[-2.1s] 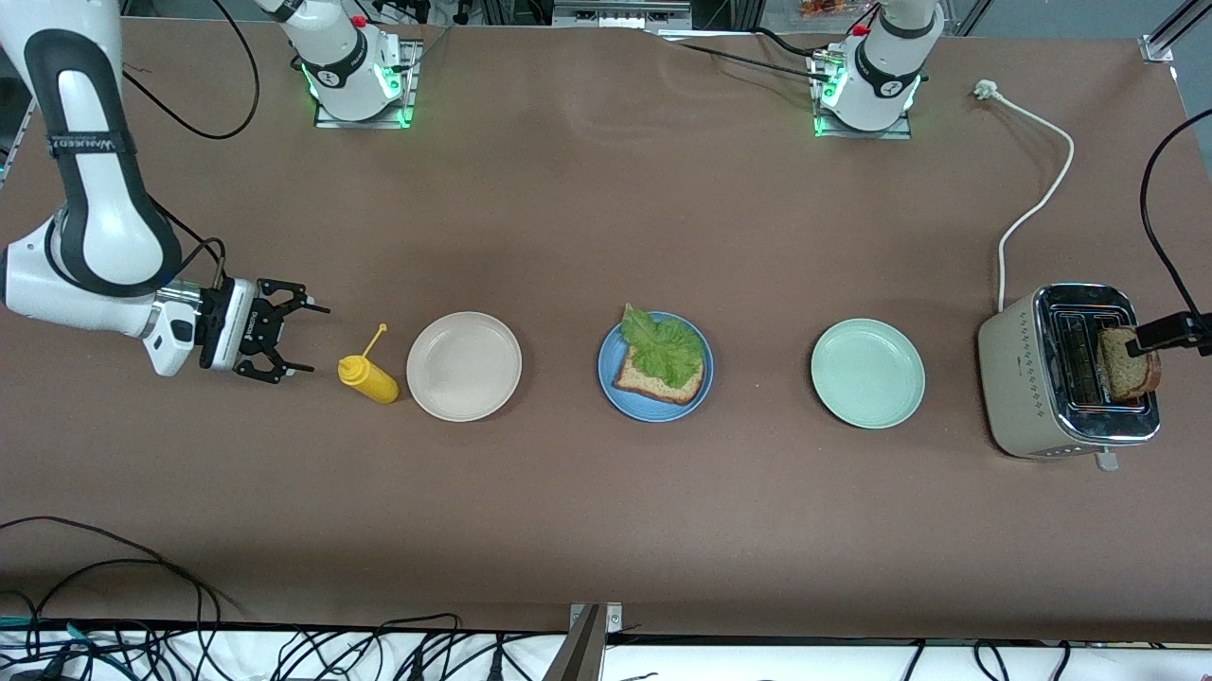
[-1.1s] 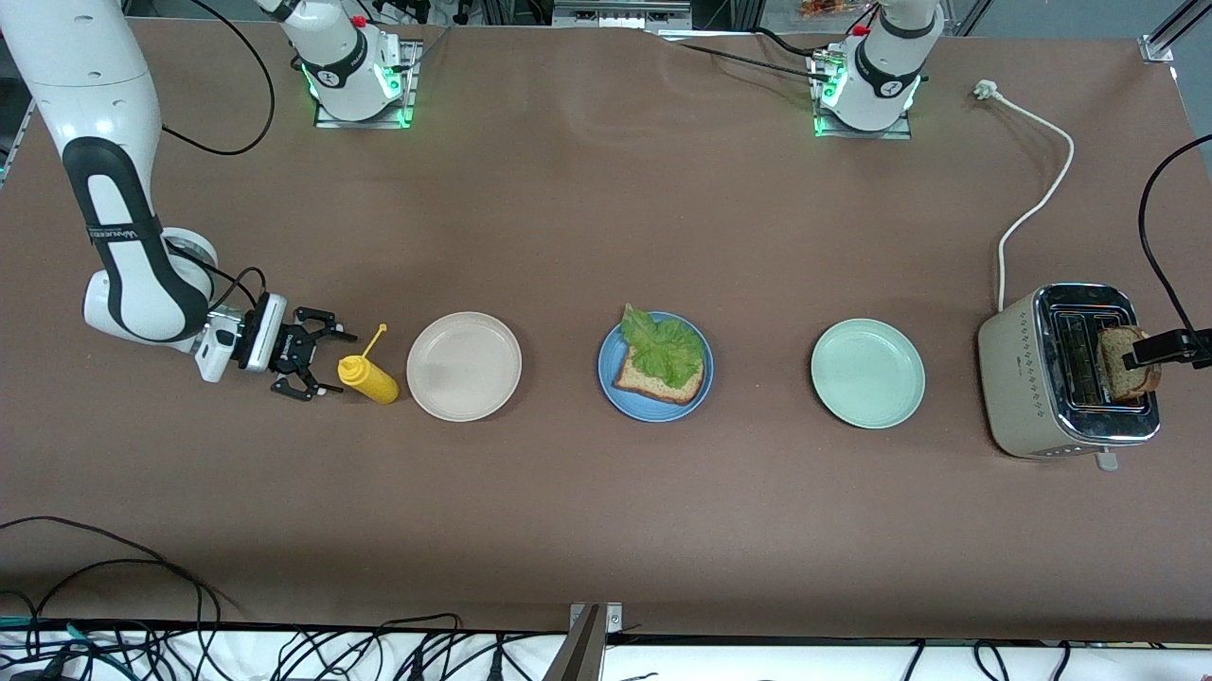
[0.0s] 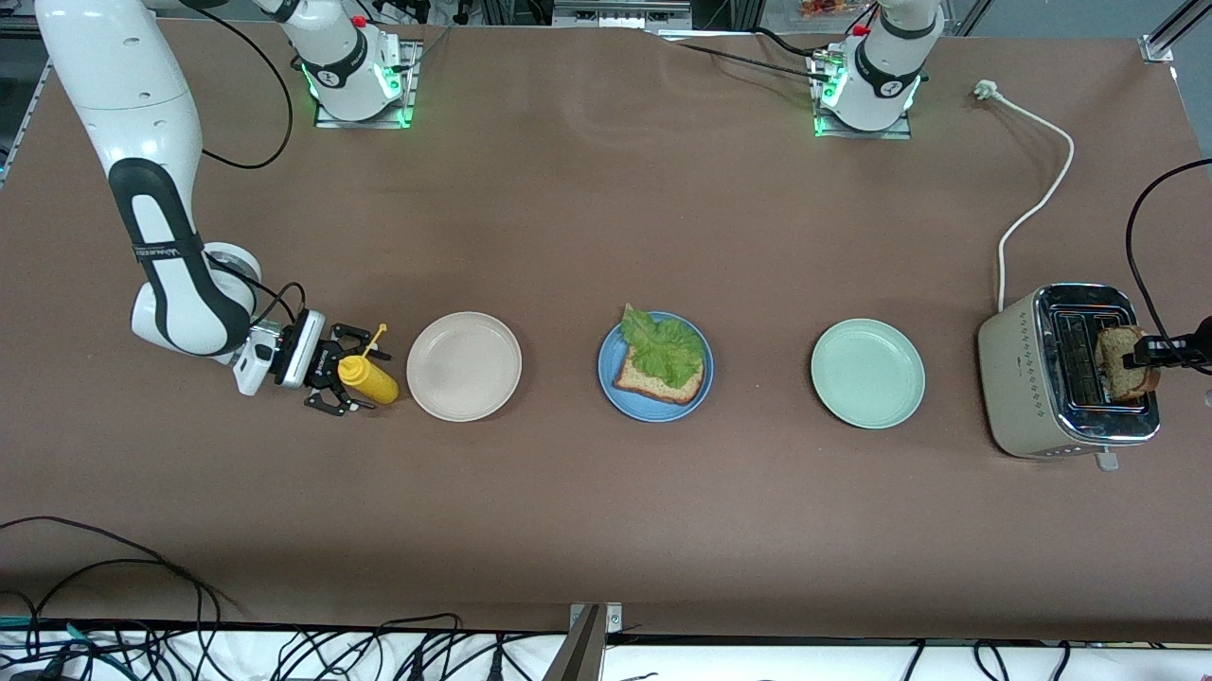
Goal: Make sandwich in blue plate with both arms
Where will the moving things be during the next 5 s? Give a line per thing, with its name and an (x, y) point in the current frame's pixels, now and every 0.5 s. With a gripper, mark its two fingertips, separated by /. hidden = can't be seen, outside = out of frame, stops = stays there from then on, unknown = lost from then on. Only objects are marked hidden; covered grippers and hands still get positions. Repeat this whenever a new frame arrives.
yellow mustard bottle: (367, 376) (371, 378) (386, 382) (428, 364) (471, 346) (514, 328) (533, 321) (542, 312) (539, 310) (533, 326) (527, 342)
slice of brown bread: (1125, 363) (1137, 350) (1167, 328) (1159, 328) (1149, 330) (1138, 331) (1138, 331) (1138, 331) (1137, 330) stops
robot's left gripper: (1128, 362)/(1137, 363) (1153, 346)/(1159, 347) (1200, 317)/(1208, 319) (1164, 320)/(1173, 322) stops
robot's right gripper: (372, 405)/(386, 359) (381, 401)/(387, 381) (394, 398)/(397, 386) (411, 383)/(414, 374) (453, 360)/(458, 351) (485, 327)/(490, 319) (515, 316)/(520, 309) (501, 306)/(504, 300) (508, 305)/(509, 299) (507, 310)/(509, 303) (504, 334)/(508, 327)

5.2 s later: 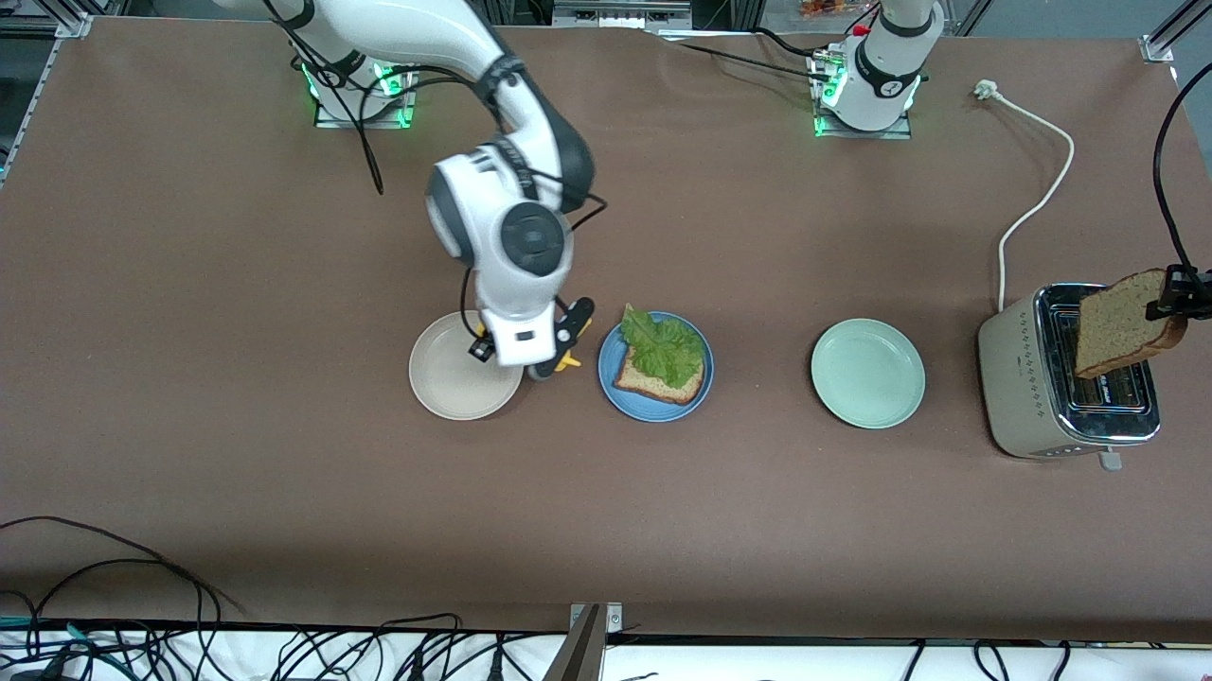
yellow mustard bottle: (525, 348) (460, 354) (395, 360) (332, 365) (347, 369) (353, 371) stops
slice of brown bread: (1129, 323) (1038, 319) (948, 315) (856, 310) (726, 313) (691, 328) (656, 342) (654, 348) stops
robot's left gripper: (1153, 312)/(1161, 314) (1111, 311)/(1118, 314) (1030, 310)/(1036, 314) (882, 305)/(887, 308) (745, 314)/(748, 317) (678, 341)/(681, 343) (671, 348)/(674, 350) (677, 351)/(679, 353) (685, 356)/(701, 368) (705, 352)/(735, 374) (762, 365)/(802, 392)
robot's right gripper: (493, 341)/(499, 333) (458, 358)/(463, 348) (361, 374)/(363, 363) (347, 369)/(346, 359) (363, 374)/(362, 364) (371, 378)/(370, 369) (378, 381)/(377, 372) (366, 399)/(363, 360) (303, 405)/(302, 355) (213, 399)/(228, 345) (172, 352)/(209, 309)

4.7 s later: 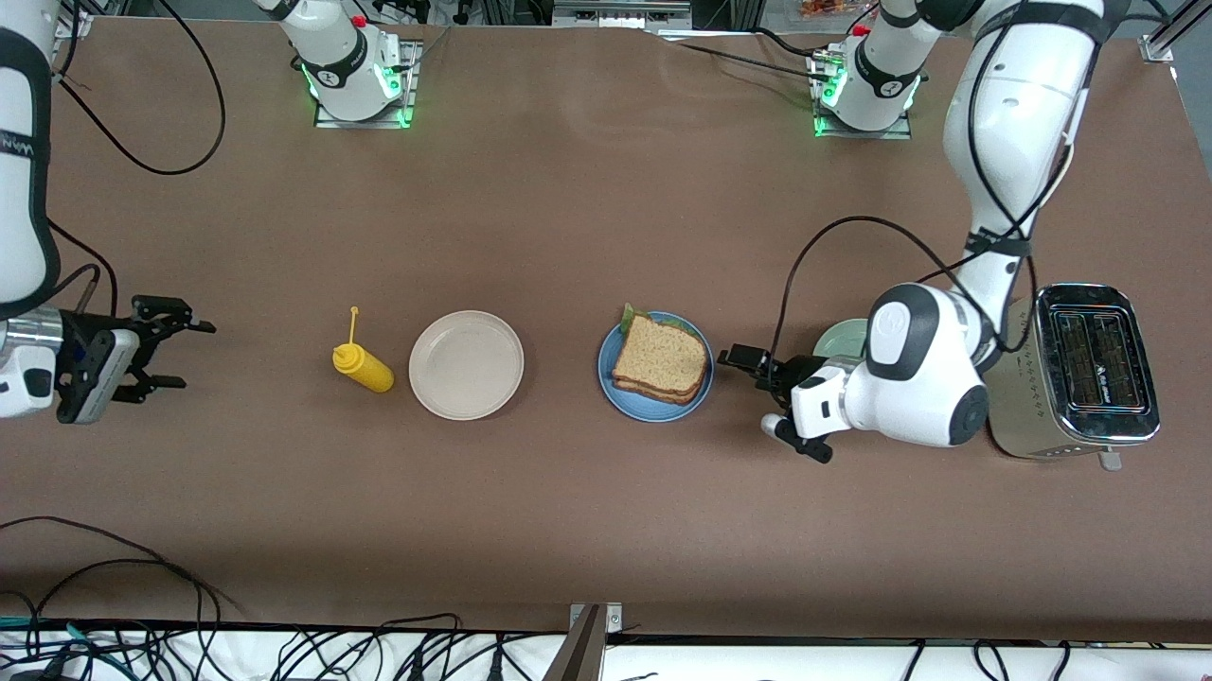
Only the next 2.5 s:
robot's left gripper: (722, 356)/(756, 379) (811, 371)/(857, 399) (900, 332)/(967, 359) (966, 246)/(1042, 268) (985, 225)/(1062, 242) (978, 222)/(1054, 239)
robot's right gripper: (183, 379)/(211, 329) (172, 324)/(218, 287) (176, 277)/(235, 257) (135, 256)/(204, 247) (113, 235)/(186, 227) (84, 234)/(160, 226)

